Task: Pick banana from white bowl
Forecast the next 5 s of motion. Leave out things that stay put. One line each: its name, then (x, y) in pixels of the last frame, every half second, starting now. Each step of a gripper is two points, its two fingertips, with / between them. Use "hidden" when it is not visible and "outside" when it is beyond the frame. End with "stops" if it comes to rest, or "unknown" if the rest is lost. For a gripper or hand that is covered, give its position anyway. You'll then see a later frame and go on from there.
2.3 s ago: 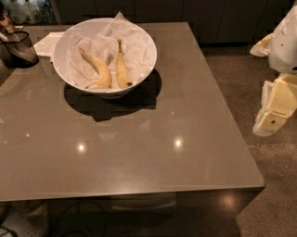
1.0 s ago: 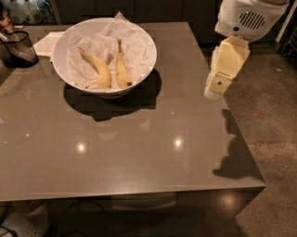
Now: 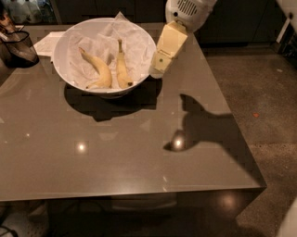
robot gripper with cream fingers: (155, 76)/(177, 30) (146, 72)/(172, 32) (124, 67)/(156, 35) (109, 63)/(145, 37) (106, 62)/(142, 38) (108, 61)/(139, 44) (110, 64)/(138, 49) (111, 69)/(139, 54) (110, 71)/(134, 58) (109, 72)/(129, 60) (108, 74)/(128, 62)

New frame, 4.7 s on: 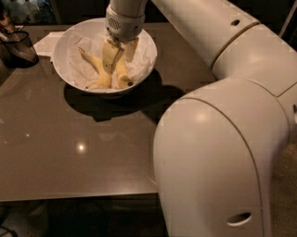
robot gripper with cream fingers: (108, 73)/(129, 61) (108, 74)/(128, 63) (107, 75)/(126, 66) (110, 78)/(128, 70) (115, 79)/(129, 73) (115, 80)/(130, 74) (115, 80)/(130, 75) (114, 83)/(130, 77) (114, 86)/(129, 78) (115, 85)/(127, 77) (116, 84)/(126, 75)

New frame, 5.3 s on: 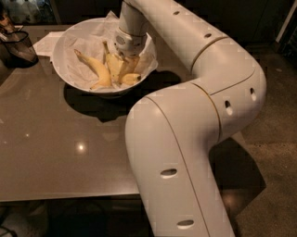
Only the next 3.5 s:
yellow banana with long stem: (119, 69) (119, 63) (118, 57) (113, 51) (108, 48) (99, 50) (90, 55) (83, 58)
robot gripper with cream fingers: (116, 83)/(125, 75) (116, 74)/(125, 67) (114, 67)/(123, 60) (111, 63)/(119, 55) (107, 60)/(115, 51) (99, 63)/(108, 54) (91, 68)/(99, 58) (84, 73)/(93, 62)

